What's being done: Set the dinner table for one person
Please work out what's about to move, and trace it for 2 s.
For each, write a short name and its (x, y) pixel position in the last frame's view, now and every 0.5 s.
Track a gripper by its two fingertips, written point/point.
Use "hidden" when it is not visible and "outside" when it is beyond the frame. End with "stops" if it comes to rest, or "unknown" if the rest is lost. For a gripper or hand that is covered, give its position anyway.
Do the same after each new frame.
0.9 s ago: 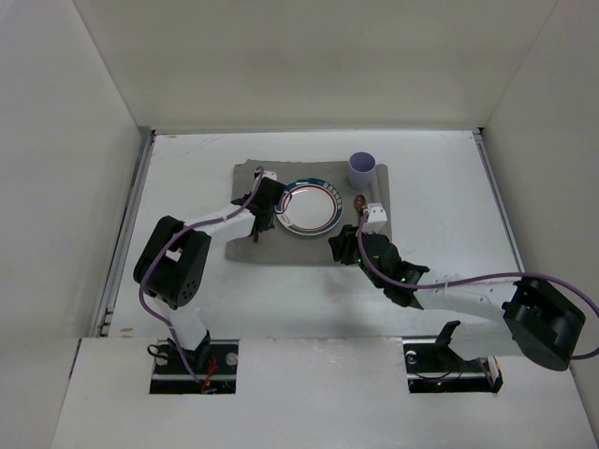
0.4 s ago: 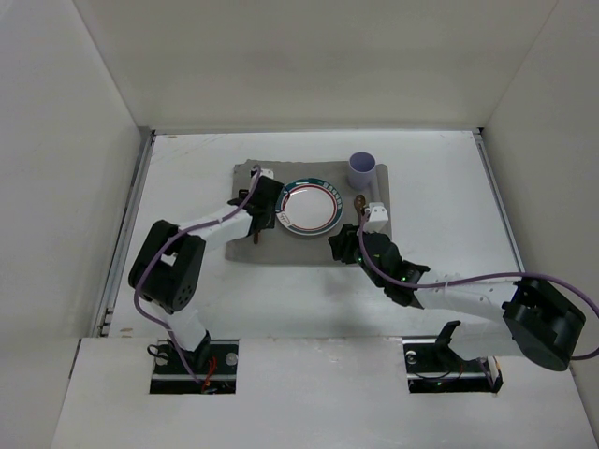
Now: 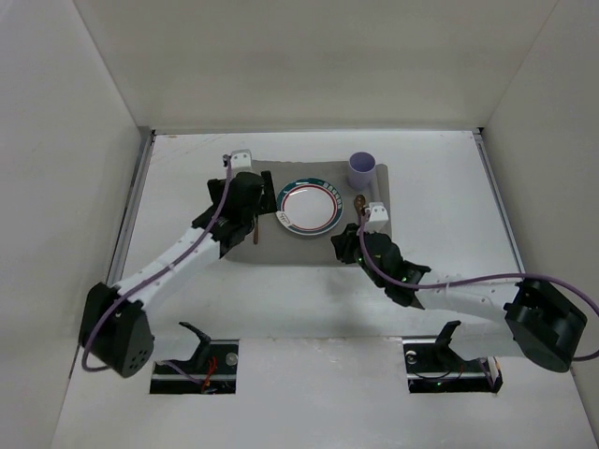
robot's left gripper: (231, 201)/(268, 196) (227, 244)/(260, 233) (194, 267)/(220, 242) (171, 274)/(193, 243) (166, 272)/(186, 241)
robot's right gripper: (332, 237)/(337, 236) (327, 245)/(333, 244) (322, 247)/(332, 245) (319, 243)/(334, 240) (370, 220)/(390, 224)

